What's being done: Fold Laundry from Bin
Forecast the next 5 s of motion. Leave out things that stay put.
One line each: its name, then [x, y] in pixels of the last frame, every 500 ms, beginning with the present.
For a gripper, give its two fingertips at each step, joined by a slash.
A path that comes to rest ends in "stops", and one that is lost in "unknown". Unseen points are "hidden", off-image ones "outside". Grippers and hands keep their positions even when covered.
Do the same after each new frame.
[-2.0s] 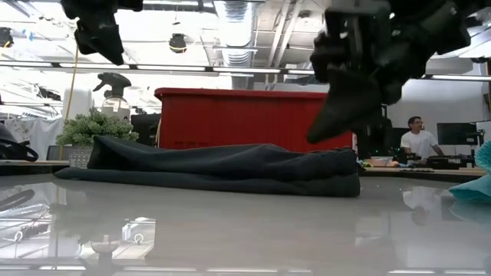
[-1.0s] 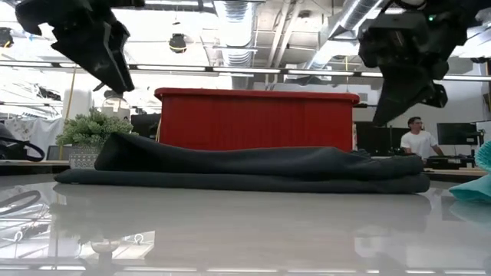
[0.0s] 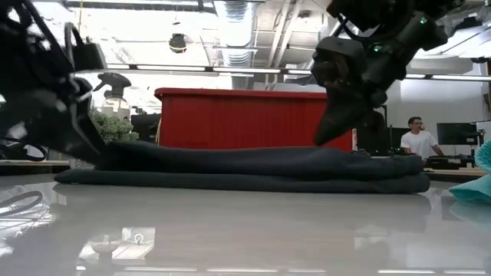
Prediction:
dark gray shorts: [242, 169] [242, 169] [229, 162] [227, 169] [226, 170] [226, 170] [226, 170] [226, 170] [223, 171] [211, 169] [196, 167]
robot's left gripper: [107, 149]/[101, 161] [116, 153]/[114, 162] [135, 100]/[135, 100] [49, 136]/[49, 136] [117, 69]/[117, 69] [128, 121]/[139, 111] [134, 162]/[151, 155] [152, 171]/[167, 165] [152, 164]/[152, 164] [136, 135]/[136, 135] [117, 121]/[117, 121]
robot's right gripper: [313, 150]/[314, 150] [333, 168]/[334, 168] [348, 197]/[348, 197] [350, 208]/[350, 208] stops

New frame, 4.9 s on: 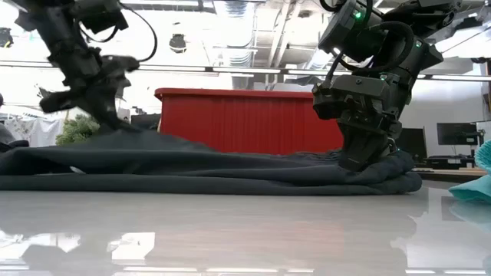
dark gray shorts: [196, 167] [193, 168] [192, 170] [192, 171] [186, 170] [184, 171] [191, 171] [188, 171] [182, 171] [178, 171] [190, 170]
robot's left gripper: [116, 128]/[116, 128] [93, 126]/[93, 126] [71, 137]/[73, 135] [123, 91]/[129, 83] [148, 93]/[148, 92] [133, 162]/[133, 162] [143, 191]/[143, 191] [126, 197]/[126, 197] [114, 200]/[114, 200] [113, 201]/[113, 201] [136, 131]/[136, 131]
robot's right gripper: [351, 209]/[351, 209] [349, 209]/[349, 209] [350, 209]/[350, 209] [350, 209]/[350, 209] [343, 207]/[343, 207] [331, 202]/[331, 202] [325, 195]/[326, 196] [322, 130]/[335, 139] [311, 170]/[331, 178] [322, 207]/[339, 211] [340, 202]/[342, 203]

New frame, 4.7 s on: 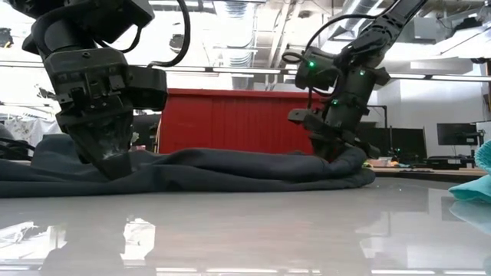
dark gray shorts: [176, 170] [199, 169] [222, 169] [245, 168] [256, 155] [265, 153] stops
robot's left gripper: [110, 202]/[110, 202] [190, 73]/[190, 73] [245, 140]/[245, 140] [242, 184]/[242, 184] [244, 186]/[244, 186] [275, 169]/[275, 169] [255, 154]/[255, 154] [287, 128]/[287, 128] [261, 101]/[261, 101] [261, 152]/[261, 152] [301, 142]/[301, 142]
robot's right gripper: [330, 209]/[336, 211] [359, 191]/[361, 191] [374, 180]/[376, 181] [365, 157]/[368, 158] [319, 112]/[321, 114] [310, 89]/[312, 91] [318, 97]/[319, 99] [326, 103]/[327, 104] stops

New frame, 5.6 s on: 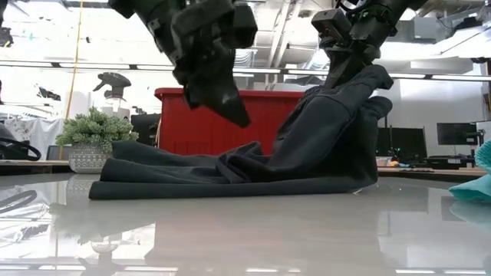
dark gray shorts: [269, 155] [267, 155] [266, 154] [265, 154] [265, 154] [266, 154] [267, 153] [265, 153] [246, 151] [226, 148] [225, 146]
robot's left gripper: [248, 125]/[248, 125] [263, 127]/[263, 127] [295, 152]/[295, 152] [312, 79]/[312, 79] [262, 142]/[262, 142] [283, 168]/[283, 168] [345, 127]/[345, 127] [294, 152]/[294, 152] [222, 96]/[222, 96] [107, 174]/[107, 174] [128, 176]/[128, 176]
robot's right gripper: [324, 102]/[325, 104] [320, 100]/[322, 102] [319, 100]/[320, 102] [319, 100]/[321, 102] [320, 100]/[321, 102] [319, 100]/[320, 102] [319, 100]/[320, 101] [319, 101]/[320, 102] [311, 93]/[313, 95] [294, 72]/[296, 74] [293, 73]/[295, 75]

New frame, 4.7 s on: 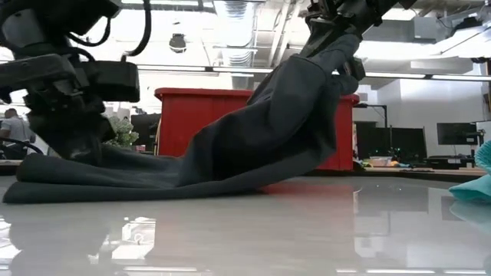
dark gray shorts: [219, 147] [229, 145] [233, 150] [233, 151] [233, 152] [230, 151] [229, 151] [230, 151] [240, 148] [249, 145] [222, 149]
robot's left gripper: [99, 184]/[99, 184] [144, 186]/[144, 186] [203, 183]/[203, 183] [257, 157]/[257, 157] [285, 174]/[285, 174] [261, 145]/[261, 145] [277, 163]/[277, 163] [293, 148]/[293, 148] [303, 140]/[303, 140] [269, 116]/[269, 116] [150, 103]/[150, 103]
robot's right gripper: [294, 72]/[296, 74] [285, 63]/[286, 66] [292, 77]/[293, 79] [293, 80]/[294, 82] [295, 82]/[296, 84] [289, 75]/[291, 77] [288, 66]/[289, 69] [293, 76]/[294, 78] [302, 64]/[303, 66] [299, 78]/[300, 79] [262, 75]/[264, 77]

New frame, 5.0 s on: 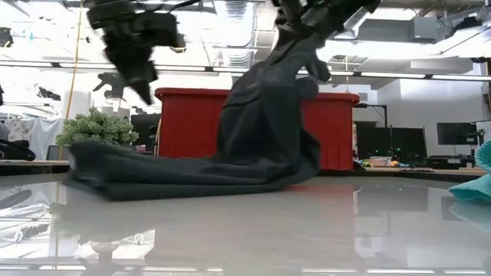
dark gray shorts: [222, 149] [187, 152] [191, 156] [244, 153] [264, 149] [260, 153] [257, 164] [254, 166] stops
robot's left gripper: [150, 103]/[150, 103] [52, 141]/[52, 141] [65, 178]/[65, 178] [148, 182]/[148, 182] [179, 176]/[179, 176] [185, 172]/[185, 172] [187, 171]/[187, 171] [160, 128]/[160, 128] [187, 63]/[187, 63] [194, 113]/[194, 113] [157, 146]/[157, 146]
robot's right gripper: [262, 75]/[264, 77] [242, 79]/[243, 81] [251, 84]/[253, 86] [263, 94]/[264, 96] [251, 73]/[253, 75] [231, 98]/[232, 101] [225, 98]/[234, 115] [227, 107]/[241, 122] [236, 117]/[249, 127] [266, 135]/[276, 141] [289, 155]/[299, 157]

